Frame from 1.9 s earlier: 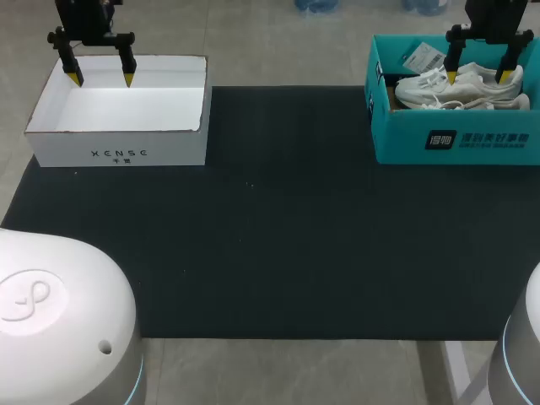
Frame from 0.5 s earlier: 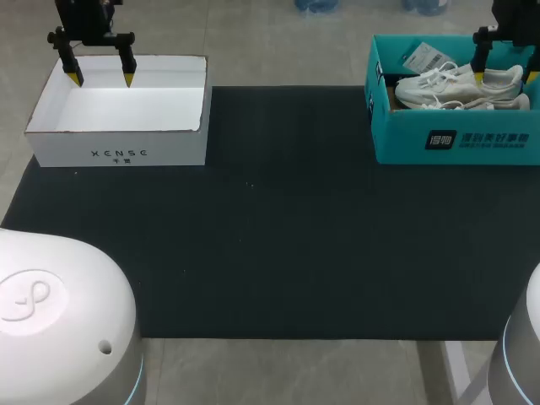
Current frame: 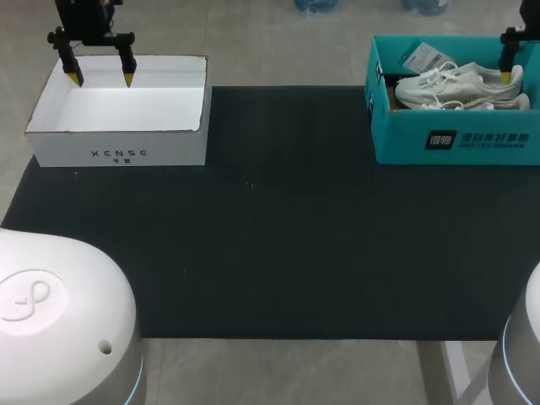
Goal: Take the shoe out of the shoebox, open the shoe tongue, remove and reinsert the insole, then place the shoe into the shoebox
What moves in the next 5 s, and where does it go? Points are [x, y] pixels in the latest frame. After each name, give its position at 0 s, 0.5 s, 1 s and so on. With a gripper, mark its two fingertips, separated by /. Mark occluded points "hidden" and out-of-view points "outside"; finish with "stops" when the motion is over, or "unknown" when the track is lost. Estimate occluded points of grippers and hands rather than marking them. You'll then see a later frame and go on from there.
white sneaker: [464, 116] [464, 116] [464, 116] [464, 116] [464, 116] [463, 116] [467, 107] [481, 77] [488, 49] [486, 44] [443, 69]
robot's right gripper: [506, 84]/outside [506, 84]/outside [507, 104]/outside [506, 109]/outside [503, 111]/[538, 108] [514, 111]/[526, 110] [519, 102]/[523, 101] outside outside outside [516, 21]/[521, 21]

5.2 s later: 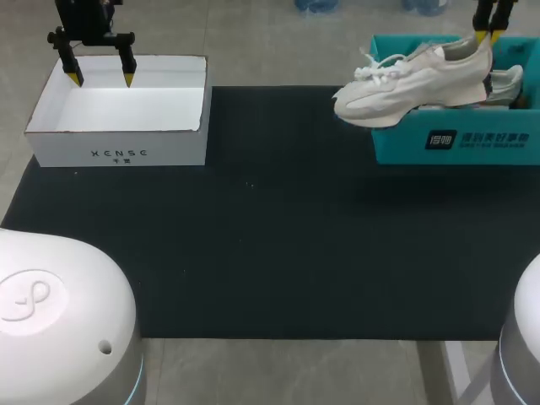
white sneaker: [416, 84] [368, 122] [319, 160] [306, 166] [300, 163] [301, 194] [302, 224] [298, 232] stops
robot's right gripper: [478, 47]/[483, 46] [406, 113]/[411, 113] [374, 133]/[378, 133] [373, 132]/[377, 132] [365, 141]/[369, 142] [363, 167]/[367, 168] [364, 206]/[368, 207] [357, 213]/[366, 216] [336, 190]/[378, 194] [336, 202]/[373, 188] [351, 209]/[371, 182]

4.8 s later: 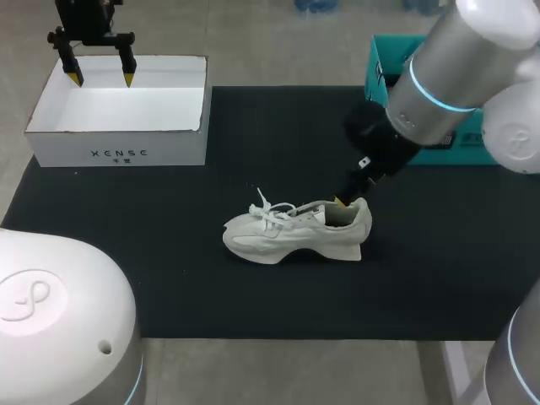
robot's right gripper: [341, 206]/[370, 182] [362, 216]/[369, 183] [375, 221]/[365, 184] [374, 234]/[360, 196] [387, 254]/[375, 213] [388, 257]/[378, 217] [388, 259]/[381, 221] [399, 249]/[395, 213] [390, 246]/[387, 212] [374, 247]/[370, 213] [361, 250]/[357, 216]

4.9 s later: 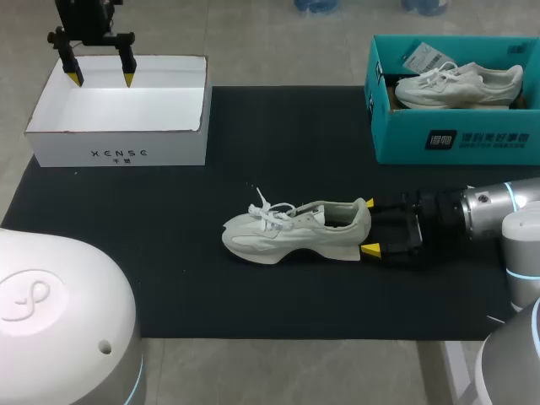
robot's left gripper: [84, 85]/[127, 85] [84, 85]/[127, 85] [84, 85]/[127, 85] [84, 85]/[127, 85] [84, 85]/[127, 85] [91, 84]/[133, 82] [137, 133]/[180, 135] [158, 157]/[202, 162] [167, 162]/[210, 167] [224, 185]/[267, 194] [261, 199]/[304, 211]
robot's right gripper: [362, 249]/[358, 215] [355, 252]/[351, 217] [351, 250]/[348, 215] [346, 256]/[342, 222] [344, 257]/[340, 226] stops

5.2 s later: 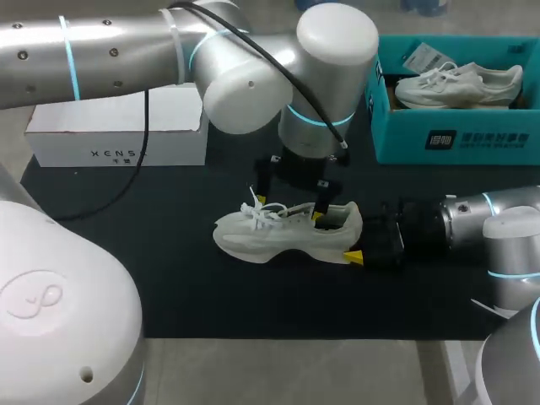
robot's left gripper: [267, 203]/[310, 214] [274, 214]/[316, 224] [279, 214]/[320, 224] [285, 210]/[302, 215] [268, 195]/[268, 195] [247, 196]/[251, 197] [237, 198]/[254, 200] [241, 200]/[242, 201] [232, 196]/[255, 197] [228, 181]/[273, 189] [234, 192]/[268, 216]

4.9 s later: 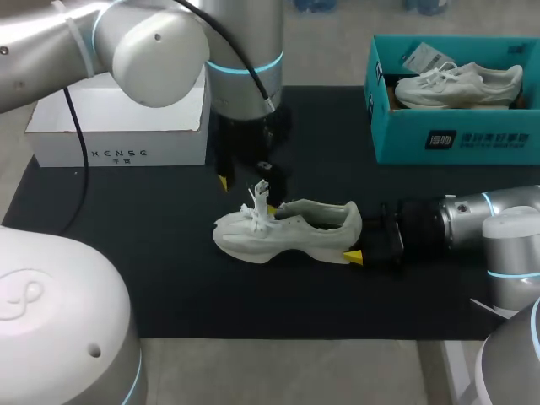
robot's left gripper: [233, 189]/[270, 210] [239, 191]/[258, 224] [262, 191]/[258, 228] [280, 202]/[273, 224] [294, 211]/[294, 211] [306, 209]/[306, 209] [299, 224]/[299, 224] [300, 231]/[300, 231] [304, 229]/[302, 234] [307, 229]/[305, 238] [307, 238]/[304, 247]

